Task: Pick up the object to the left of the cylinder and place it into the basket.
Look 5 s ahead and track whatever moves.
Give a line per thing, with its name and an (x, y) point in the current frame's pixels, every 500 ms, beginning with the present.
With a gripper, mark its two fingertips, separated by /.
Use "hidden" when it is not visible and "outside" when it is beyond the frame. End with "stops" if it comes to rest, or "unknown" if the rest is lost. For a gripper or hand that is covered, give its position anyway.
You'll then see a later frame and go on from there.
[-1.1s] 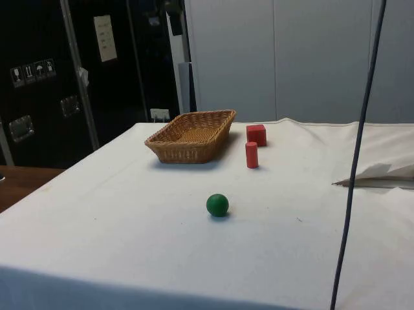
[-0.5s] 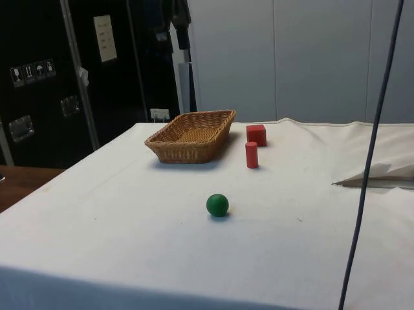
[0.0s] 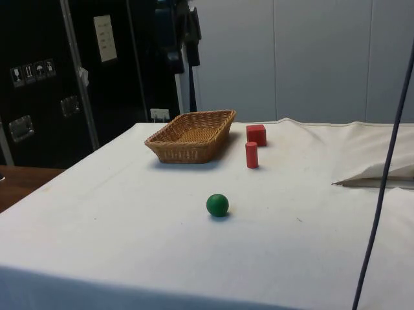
green ball: (217, 205) (217, 205) (217, 205) (217, 205) (217, 205) (217, 205) (217, 205) (217, 205) (214, 197) (210, 189) (206, 181)
black robot gripper: (177, 71)/(194, 64) (181, 94)/(198, 84) (186, 116)/(201, 101) (195, 139)/(208, 121) (201, 167)/(212, 146) (208, 193)/(219, 169) (212, 216)/(221, 189) (212, 216)/(221, 189) (209, 208)/(217, 187) (207, 201)/(213, 184) (205, 194)/(209, 181)

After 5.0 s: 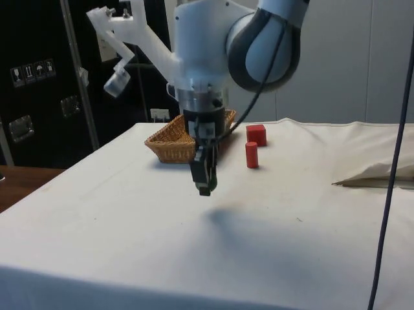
green ball: (206, 181) (191, 160) (182, 142) (181, 132) (183, 123) (184, 114) (188, 113) (193, 118) (198, 129) (199, 133) (199, 133)
black robot gripper: (205, 194)/(209, 181) (190, 172)/(194, 161) (180, 153)/(184, 144) (179, 142)/(183, 133) (181, 132)/(185, 125) (182, 123)/(186, 116) (186, 122)/(190, 115) (192, 126)/(195, 120) (197, 136)/(200, 130) (196, 141)/(201, 134) (191, 129)/(199, 119)

